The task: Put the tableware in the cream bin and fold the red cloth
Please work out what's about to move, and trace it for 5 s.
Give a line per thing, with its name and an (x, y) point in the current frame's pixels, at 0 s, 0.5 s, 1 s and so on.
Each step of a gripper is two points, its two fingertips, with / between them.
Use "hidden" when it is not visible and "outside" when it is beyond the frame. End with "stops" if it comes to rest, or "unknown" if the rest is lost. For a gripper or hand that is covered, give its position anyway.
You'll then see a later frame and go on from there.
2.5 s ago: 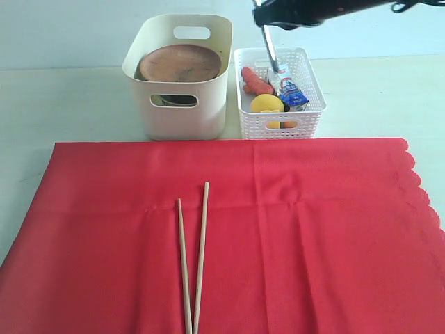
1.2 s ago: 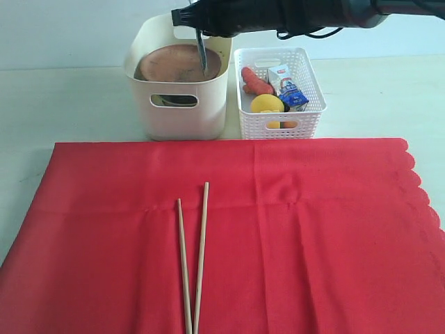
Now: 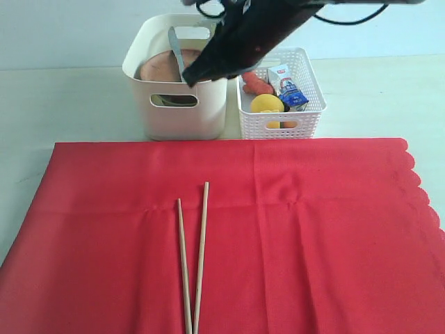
wooden chopstick: (185, 271) (185, 271) (185, 271) (190, 271) (200, 269) (209, 268) (213, 266) (229, 265) (234, 266) (238, 243) (243, 216)
wooden chopstick: (201, 259) (201, 259) (201, 259) (204, 260) (208, 262) (213, 263) (216, 262) (233, 260) (237, 262) (241, 238) (246, 211)
robot's right gripper: (209, 76)/(210, 76) (182, 209)/(182, 209) (174, 250)/(214, 222) (180, 254)/(210, 232) (189, 251)/(205, 241) (188, 254)/(210, 240) (197, 251)/(214, 240) (211, 248)/(220, 241) (214, 249)/(223, 243) (216, 218)/(225, 211) (217, 205)/(226, 198)

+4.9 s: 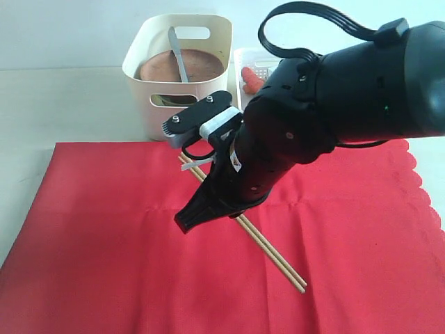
wooden chopstick: (241, 225) (252, 183) (263, 141) (247, 76) (225, 4) (193, 30) (192, 43) (191, 53) (186, 53) stops
wooden chopstick: (244, 219) (255, 179) (266, 138) (250, 73) (228, 2) (195, 27) (197, 41) (198, 51) (192, 50) stops
robot's right gripper: (217, 206)/(226, 199) (222, 183)/(231, 177) (243, 134)/(253, 129) (236, 24)/(246, 22) outside outside outside (171, 7)/outside outside (307, 56)/(308, 56) (387, 152)/(387, 152)

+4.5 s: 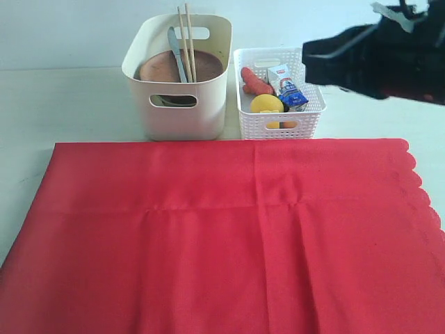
robot's right gripper: (303, 50)/(303, 50) (382, 145)/(383, 144) (435, 164)/(435, 164) (440, 193)/(440, 193) outside outside outside stops

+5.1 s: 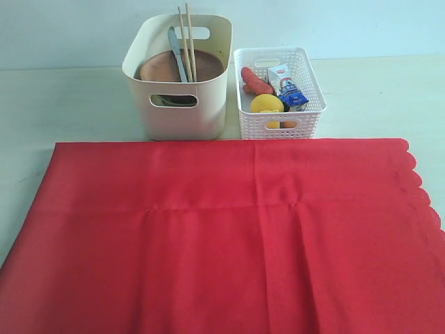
robot's left gripper: outside outside outside outside outside outside outside outside (13, 212)/(50, 205) (40, 219)/(75, 214) (61, 214)/(63, 213)

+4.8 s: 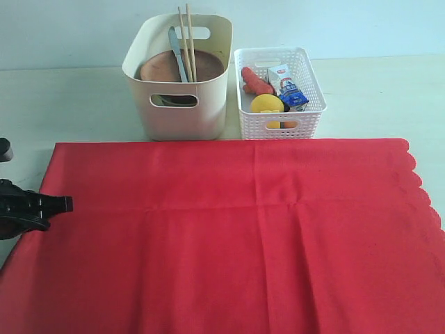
red scalloped cloth: (225, 241) (222, 241) (211, 235) (248, 231) (287, 230) (311, 228) (318, 230) (318, 235) stops
robot's left gripper: (54, 215)/(63, 214) (51, 207)/(53, 206) (37, 146)/(40, 146) (192, 109)/(194, 109) (339, 142)/(341, 143) (392, 156)/(395, 157) (418, 174)/(421, 176) (388, 155)/outside (341, 132)/(343, 133) (250, 201)/(252, 202) (250, 196)/(251, 197)
robot's right gripper: outside outside (373, 224)/(373, 224) (342, 263)/(342, 263) (353, 258)/(353, 258) outside outside outside outside (405, 185)/(406, 185) (305, 223)/(305, 223)

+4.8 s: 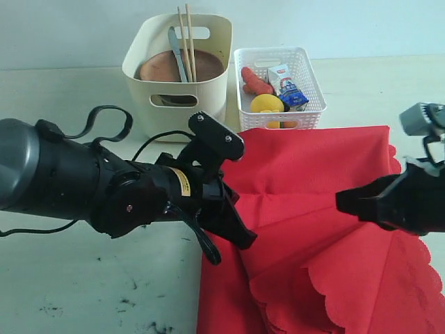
red scalloped cloth: (318, 236) (318, 236) (318, 236) (318, 236) (318, 236) (318, 236) (322, 237) (322, 237) (333, 236) (380, 232) (399, 229)
robot's left gripper: (252, 204)/(253, 205) (248, 202)/(249, 203) (246, 201)/(248, 202) (246, 203)/(247, 204) (245, 204)/(247, 204) (245, 204)/(246, 205) (245, 203)/(247, 204) (235, 180)/(237, 181) (159, 172)/(161, 173) stops
robot's right gripper: (338, 202)/(338, 202) (270, 212)/(270, 212) (288, 237)/(288, 237) (377, 227)/(377, 227) (329, 226)/(329, 226) (315, 238)/(315, 238) (384, 246)/(384, 246) (369, 201)/(370, 201) (328, 224)/(328, 224) (429, 215)/(430, 215) (405, 201)/(405, 201)

